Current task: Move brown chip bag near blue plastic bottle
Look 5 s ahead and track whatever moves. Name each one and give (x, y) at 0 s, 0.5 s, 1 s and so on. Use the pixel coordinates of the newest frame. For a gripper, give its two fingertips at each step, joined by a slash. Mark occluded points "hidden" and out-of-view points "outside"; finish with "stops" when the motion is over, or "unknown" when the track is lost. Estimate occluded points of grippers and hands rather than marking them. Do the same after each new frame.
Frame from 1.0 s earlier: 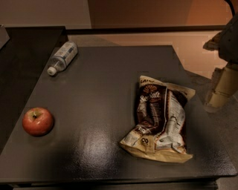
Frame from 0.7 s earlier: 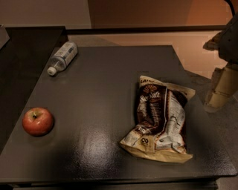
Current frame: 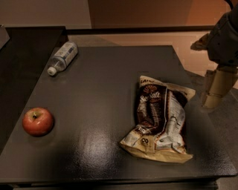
brown chip bag: (159, 121) (159, 121) (159, 121) (159, 121) (159, 121) (159, 121) (159, 121) (160, 121) (161, 122) (157, 117) (149, 106)
robot gripper: (191, 48)/(206, 111) (166, 52)/(193, 112) (144, 56)/(186, 109) (135, 61)/(189, 103) (134, 68)/(194, 101) (136, 76)/(198, 106) (137, 84)/(198, 113) (139, 92)/(188, 116) (140, 99)/(178, 119) (141, 97)/(168, 113) (141, 88)/(154, 101)

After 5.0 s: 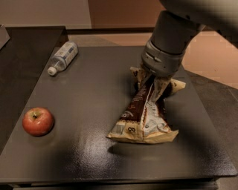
brown chip bag: (149, 106) (130, 91) (110, 76) (89, 62) (68, 47) (50, 34) (33, 21) (43, 22) (52, 22) (62, 31) (68, 40)
robot gripper: (141, 88)/(154, 101) (128, 73)/(137, 86) (109, 59)/(117, 71) (87, 45)/(96, 56) (65, 30)/(75, 40) (48, 17)/(59, 27) (32, 3)/(42, 13) (40, 5)/(50, 15) (49, 7)/(58, 17) (59, 16)/(66, 27) (59, 17)/(75, 35)

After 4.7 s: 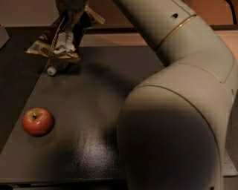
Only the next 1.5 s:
brown chip bag: (65, 33) (70, 43) (75, 53) (78, 59)
clear plastic bottle with blue label: (64, 57) (62, 56) (60, 55) (59, 55)
robot gripper: (62, 19)/(69, 31) (57, 16)/(79, 38) (51, 12)/(89, 44) (47, 10)/(96, 49)

